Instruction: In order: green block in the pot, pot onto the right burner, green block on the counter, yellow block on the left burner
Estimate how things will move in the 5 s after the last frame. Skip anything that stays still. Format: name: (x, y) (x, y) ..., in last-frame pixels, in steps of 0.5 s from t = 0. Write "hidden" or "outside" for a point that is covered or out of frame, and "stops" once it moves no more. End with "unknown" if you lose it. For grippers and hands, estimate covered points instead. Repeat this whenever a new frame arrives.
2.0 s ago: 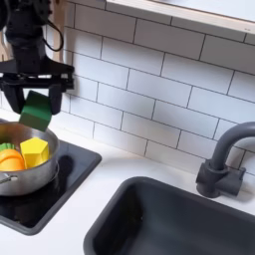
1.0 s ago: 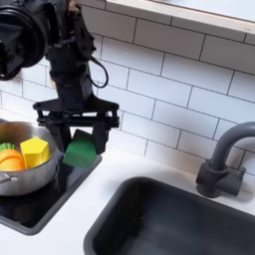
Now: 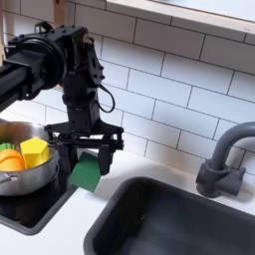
green block: (85, 172) (85, 180) (85, 188) (85, 191) stops
yellow block: (35, 153) (35, 153) (35, 153) (35, 153) (35, 153) (35, 153) (35, 153) (34, 153) (33, 154) (31, 154) (29, 154)
orange toy carrot: (10, 160) (10, 160) (10, 160) (10, 160) (10, 160) (10, 160) (10, 160) (9, 160) (8, 161) (6, 161) (5, 162)
gripper: (88, 162) (86, 166) (83, 173) (73, 143) (52, 112) (31, 110) (24, 123) (23, 134) (23, 141) (22, 142) (23, 143)

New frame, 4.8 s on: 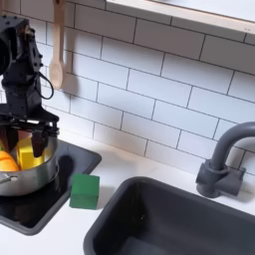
yellow block: (31, 154) (27, 154) (23, 154) (22, 154) (21, 155) (20, 155) (22, 155) (24, 155) (24, 155) (26, 134) (14, 112)
gripper: (23, 143) (23, 143) (28, 119) (24, 93) (21, 111) (19, 136) (21, 141) (26, 148) (26, 148) (26, 127) (9, 96)

